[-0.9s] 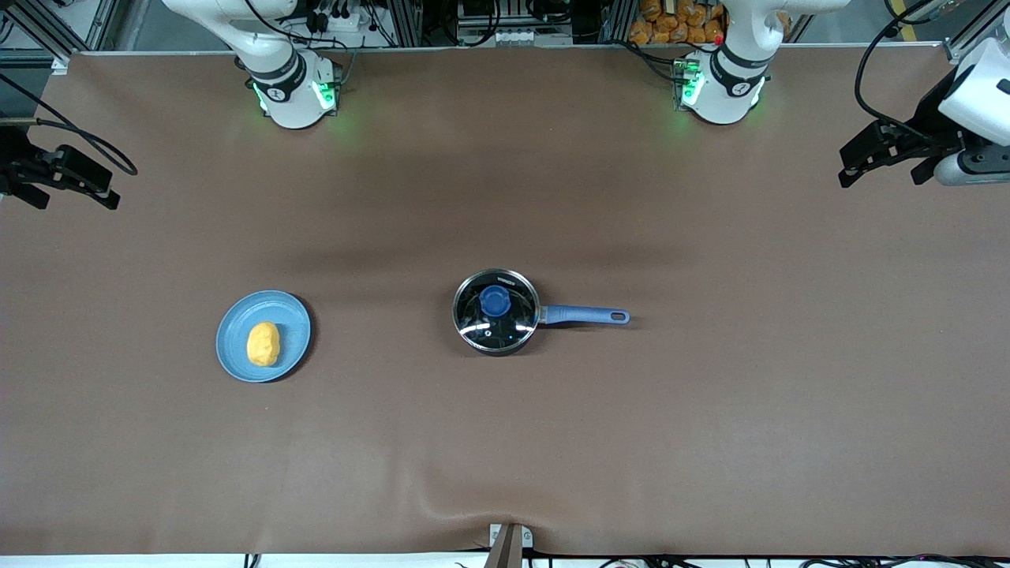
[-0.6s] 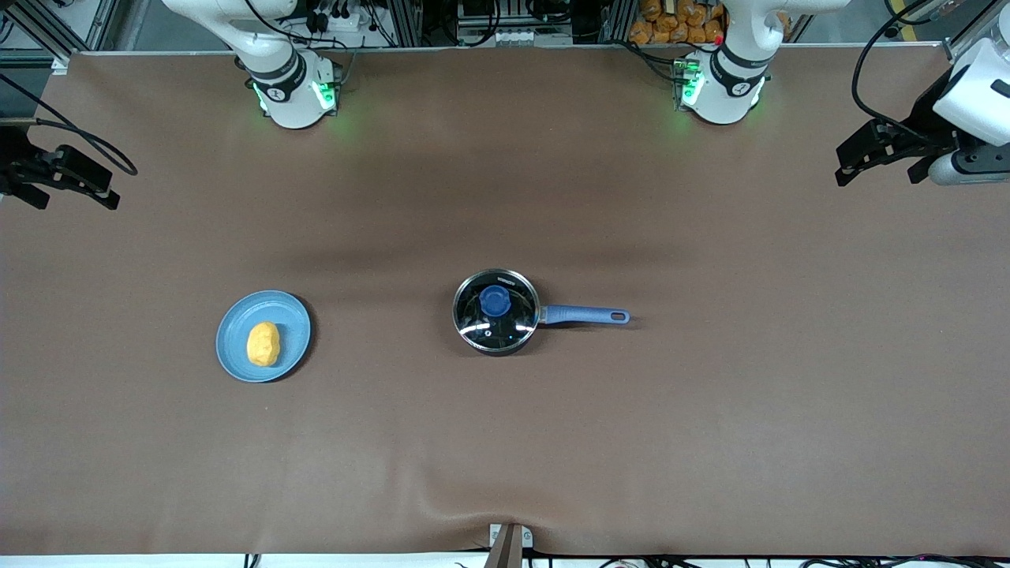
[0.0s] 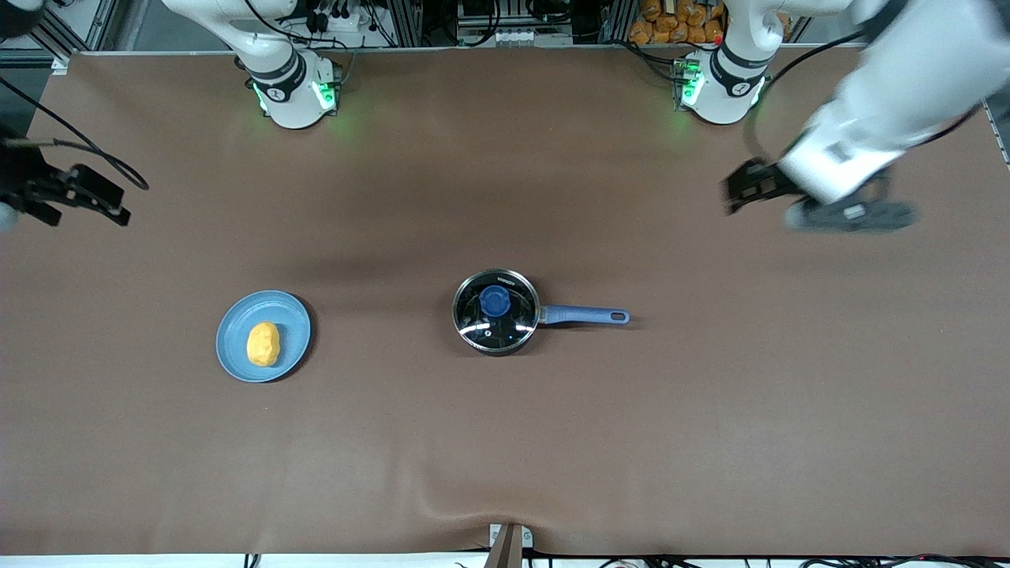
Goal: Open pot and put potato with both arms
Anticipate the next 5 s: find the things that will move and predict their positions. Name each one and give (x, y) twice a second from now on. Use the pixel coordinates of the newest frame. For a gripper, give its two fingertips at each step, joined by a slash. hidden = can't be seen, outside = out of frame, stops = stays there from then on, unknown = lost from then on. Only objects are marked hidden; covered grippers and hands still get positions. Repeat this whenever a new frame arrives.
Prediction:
yellow potato: (264, 344) (264, 344) (264, 344) (264, 344) (265, 344) (272, 346) (289, 356) (349, 338) (409, 322) (441, 322) (474, 322)
glass lid with blue knob: (496, 309) (496, 309) (496, 309) (496, 309) (496, 309) (497, 309) (514, 311) (608, 325) (732, 331) (739, 330) (746, 329)
robot's left gripper: (728, 211)/(790, 212) (562, 266)/(616, 261) (489, 291)/(536, 285) (478, 296)/(523, 291) (476, 299)/(521, 294) (474, 306)/(516, 302) (484, 307)/(513, 304) (593, 325)/(625, 319) (747, 331)/(777, 331) (767, 326)/(793, 329) (760, 325)/(785, 329)
robot's right gripper: (63, 222)/(127, 222) (139, 286)/(195, 284) (191, 326)/(239, 323) (232, 345)/(274, 342) (248, 345)/(288, 342) (263, 341)/(287, 339) (277, 353)/(302, 349) (344, 332)/(370, 330) (406, 309)/(434, 308) (455, 305)/(482, 302) (479, 315)/(505, 313)

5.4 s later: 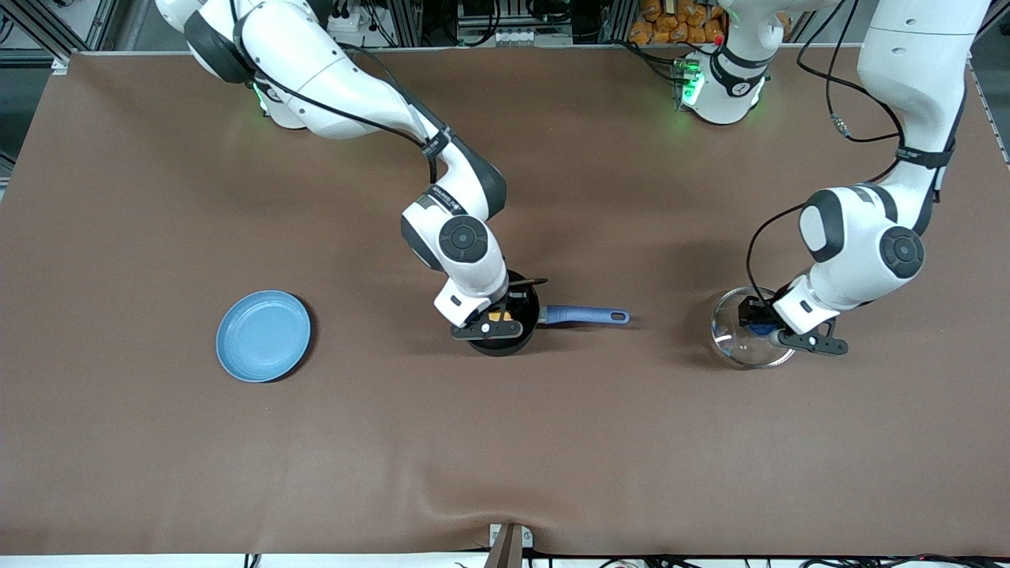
robot's left gripper: (743, 323)/(767, 328) (733, 322)/(757, 326) (741, 333)/(783, 341) (814, 313)/(863, 319) (890, 264)/(948, 266) (911, 247)/(980, 248) (909, 232)/(985, 234) (907, 215)/(984, 219) (849, 173)/(917, 172) (854, 164)/(921, 167) (841, 160)/(909, 164)
robot's right gripper: (486, 314)/(511, 312) (490, 314)/(514, 313) (482, 319)/(519, 317) (466, 313)/(511, 312) (331, 307)/(386, 314) (188, 290)/(250, 295) (100, 269)/(165, 272) (40, 254)/(106, 254) (37, 239)/(104, 238) (44, 236)/(110, 234) (53, 224)/(120, 222)

